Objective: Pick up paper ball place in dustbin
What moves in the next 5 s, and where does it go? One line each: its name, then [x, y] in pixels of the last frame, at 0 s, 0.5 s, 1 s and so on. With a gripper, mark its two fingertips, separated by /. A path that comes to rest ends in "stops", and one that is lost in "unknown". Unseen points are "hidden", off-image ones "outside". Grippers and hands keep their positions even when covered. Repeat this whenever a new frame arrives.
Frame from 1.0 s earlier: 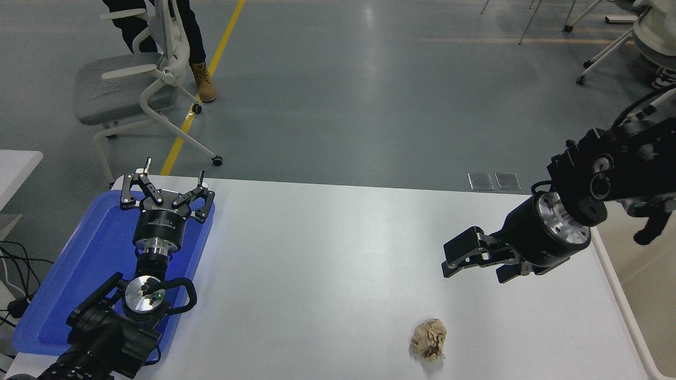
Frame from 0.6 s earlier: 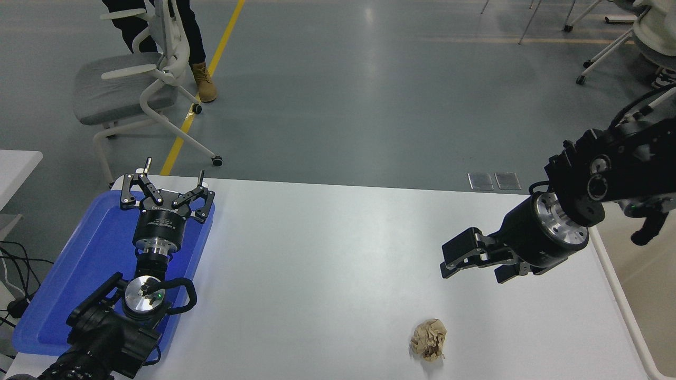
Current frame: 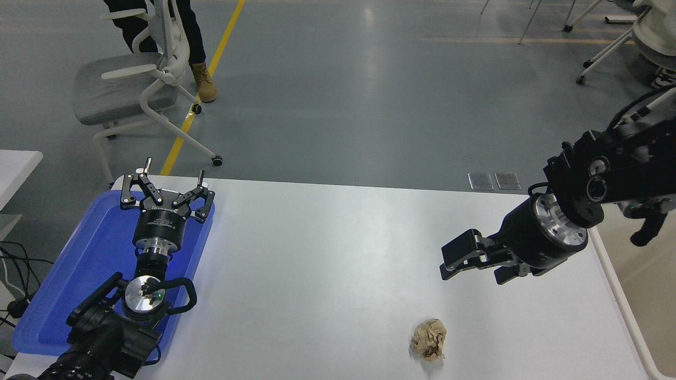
crumpled brown paper ball: [429, 339] [429, 339] [429, 339] [429, 339] [429, 339] [429, 340] [429, 341] [430, 339] [442, 319] [475, 265] [490, 230]
robot's right gripper: [447, 273]/[497, 277] [448, 275]/[498, 280] [437, 301]/[484, 304] [422, 316]/[465, 316] [419, 333]/[460, 333] [416, 335]/[455, 336] [411, 335]/[447, 335] [425, 338]/[425, 338] [436, 321]/[436, 321] [468, 265]/[468, 265] [483, 225]/[483, 225]

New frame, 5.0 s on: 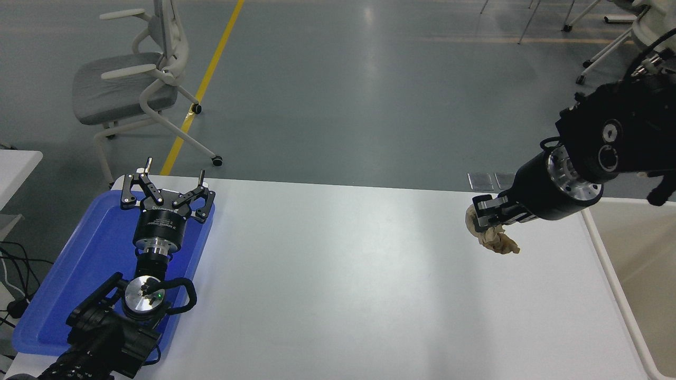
crumpled brown paper ball: [489, 230] [549, 220] hidden hidden hidden [671, 290] [656, 296] hidden hidden hidden hidden
robot's right gripper: [482, 226]/[482, 226] [536, 215]/[536, 215] [655, 226]/[655, 226] outside outside [674, 283]/[674, 283] [645, 291]/[657, 294] [627, 286]/outside [638, 258]/outside [625, 200]/[663, 227] [577, 152]/[578, 191]

